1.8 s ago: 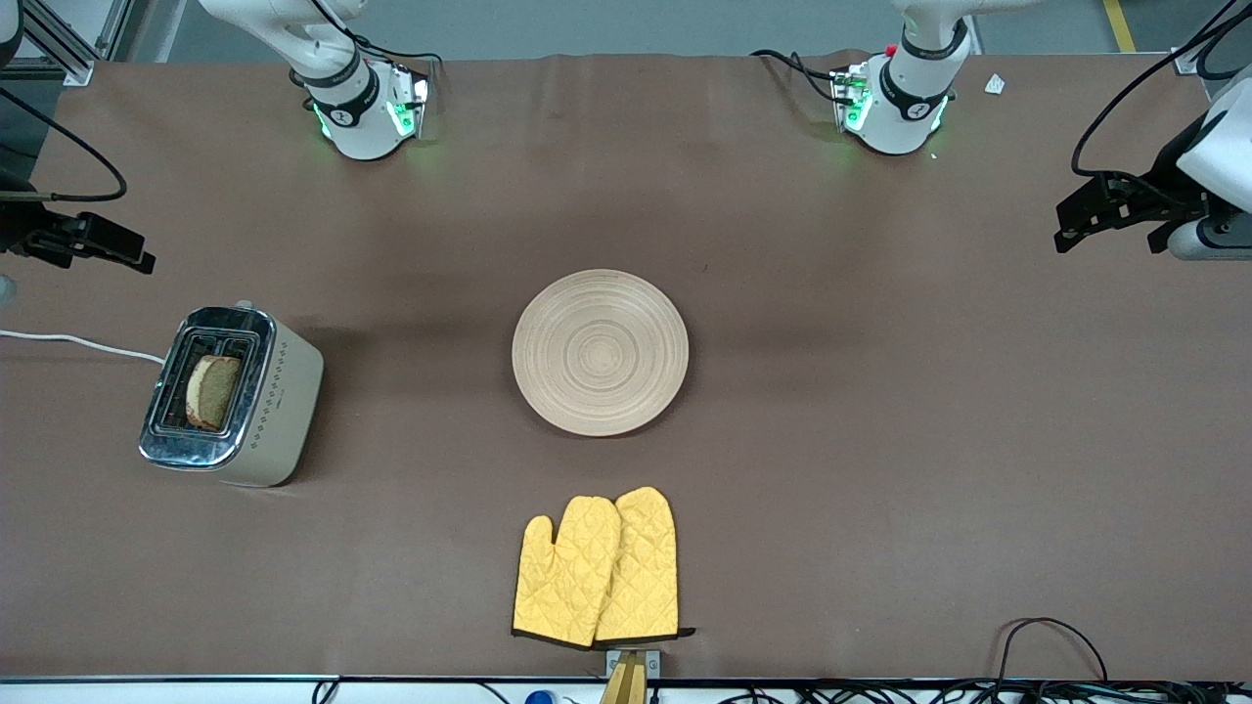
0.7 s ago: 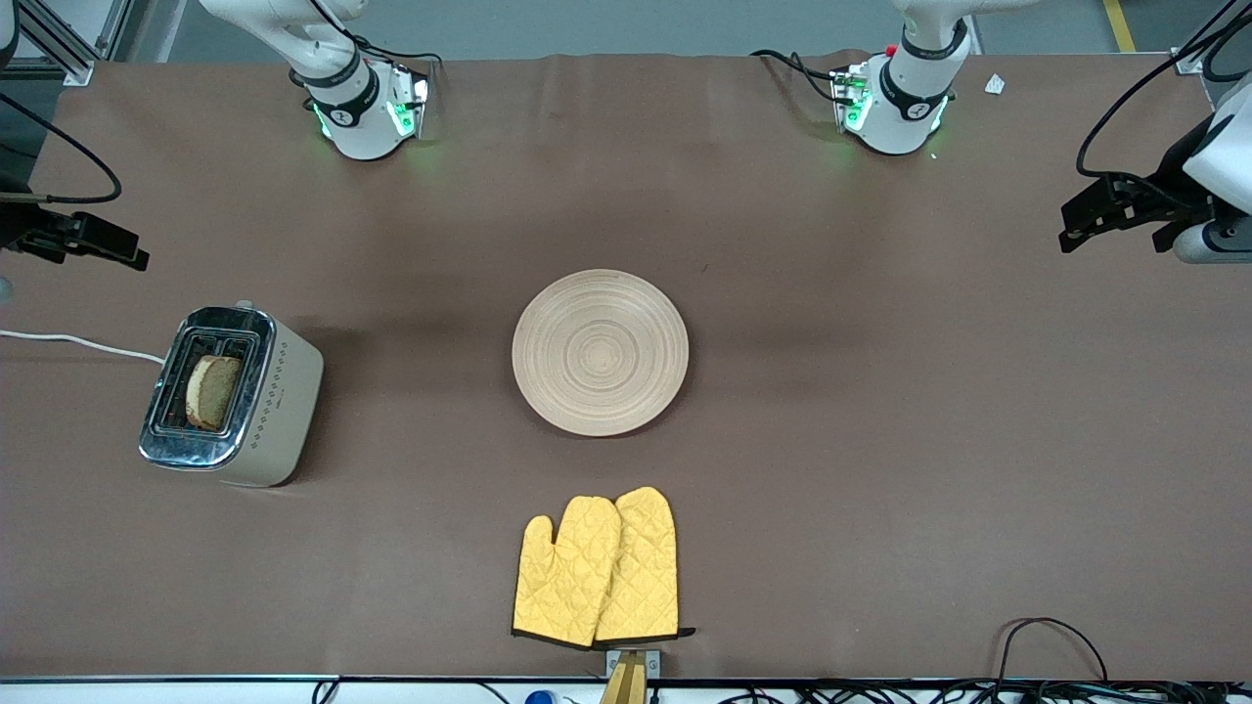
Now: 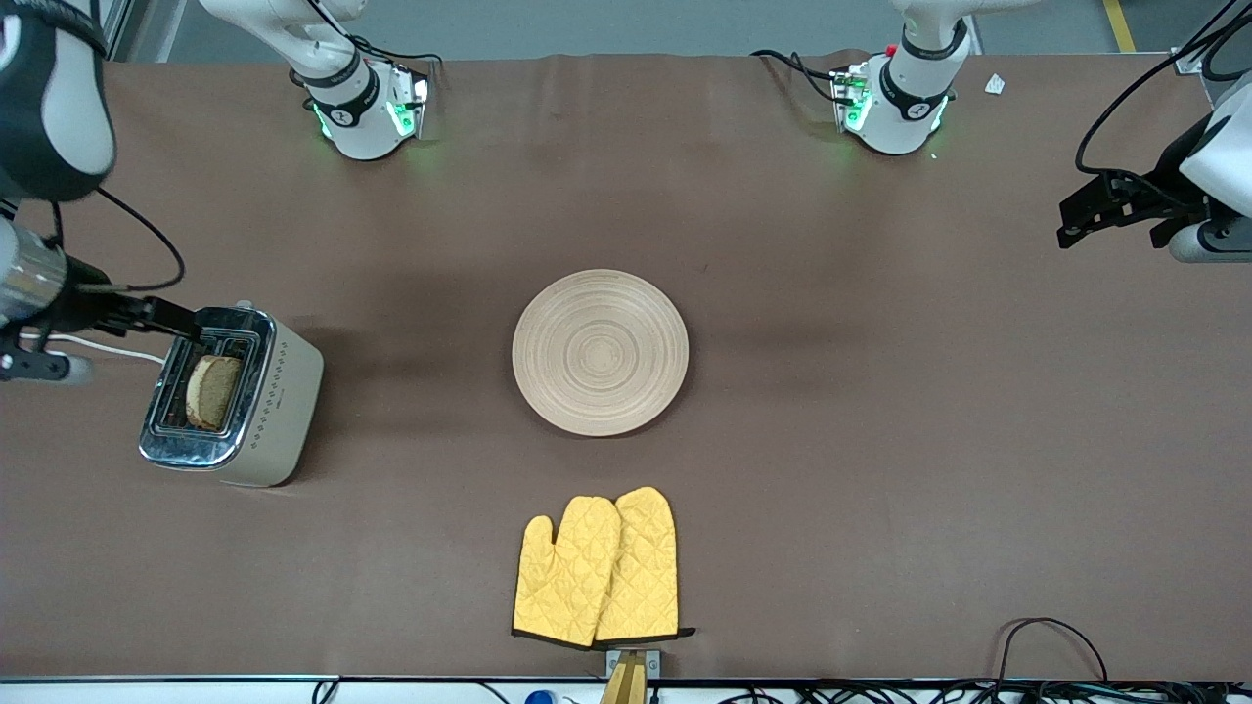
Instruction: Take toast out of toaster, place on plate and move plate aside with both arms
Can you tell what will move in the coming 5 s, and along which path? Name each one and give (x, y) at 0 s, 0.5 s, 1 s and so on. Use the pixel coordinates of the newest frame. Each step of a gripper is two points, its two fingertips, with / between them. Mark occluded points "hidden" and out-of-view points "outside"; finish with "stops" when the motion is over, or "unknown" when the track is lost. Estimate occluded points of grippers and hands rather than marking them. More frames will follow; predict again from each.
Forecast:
slice of toast: (213, 391) (213, 391) (213, 391) (213, 391) (213, 391) (210, 391) (230, 386) (381, 354) (488, 335) (570, 324) (588, 332)
robot's left gripper: (1064, 241)/(1149, 241) (1063, 242)/(1148, 242) (1059, 247)/(1142, 247) (1059, 247)/(1143, 247) (1058, 248)/(1141, 248) (1061, 253)/(1144, 253) (1070, 259)/(1159, 257) (1059, 271)/(1146, 271) (1030, 283)/(1112, 286) (976, 298)/(1043, 304) (905, 322)/(951, 332)
robot's right gripper: (124, 328)/(193, 333) (179, 363)/(240, 367) (179, 377)/(236, 380) (197, 382)/(223, 382) (192, 383)/(206, 383) (191, 388)/(194, 387) (181, 370)/(185, 369) (353, 338)/(357, 337) (495, 334)/(497, 333) (549, 311)/(551, 310) (563, 324)/(564, 323)

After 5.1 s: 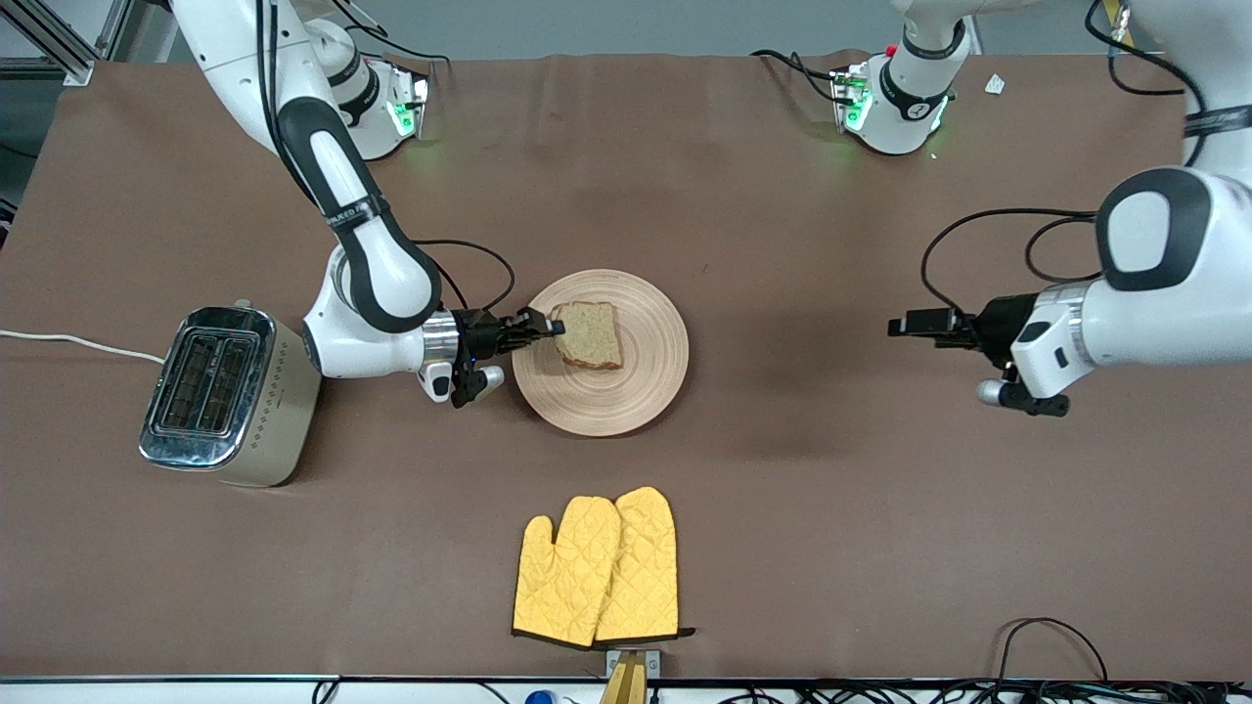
slice of toast: (589, 334) (592, 348) (579, 358) (578, 360) (577, 362) (577, 361) (577, 357) (581, 375) (665, 422) (801, 434) (887, 430)
round wooden plate: (601, 352) (601, 352) (601, 352) (601, 352) (601, 352) (601, 352) (601, 352) (603, 370) (690, 415) (825, 427) (910, 422)
robot's left gripper: (892, 328)/(935, 339) (827, 333)/(852, 350) (800, 339)/(815, 358) (758, 349)/(765, 365) (703, 347)/(712, 359) (680, 342)/(690, 351) (674, 343)/(679, 347) (679, 358)/(681, 359) (755, 400)/(757, 401) (938, 402)/(938, 403) (996, 400)/(996, 401)
robot's right gripper: (564, 327)/(565, 325) (563, 342)/(565, 340) (534, 357)/(551, 345) (464, 381)/(493, 359) (352, 373)/(392, 347) (221, 319)/(282, 295) (83, 275)/(166, 261) (64, 273)/(146, 266) (59, 279)/(138, 273) (67, 282)/(144, 274) (78, 283)/(155, 277)

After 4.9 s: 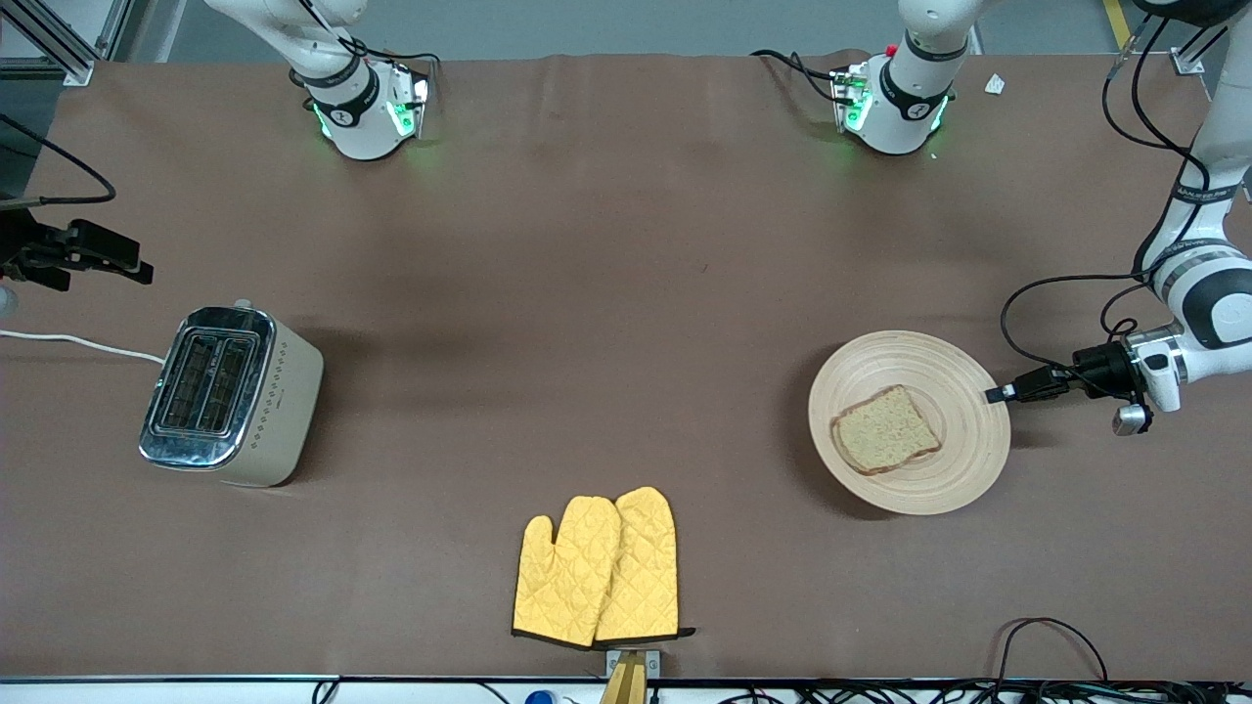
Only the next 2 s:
robot's left gripper: (990, 399)/(990, 400) (991, 395)/(991, 396) (1041, 396)/(1041, 399) (1098, 385)/(1132, 381) (1019, 343)/(1093, 339)

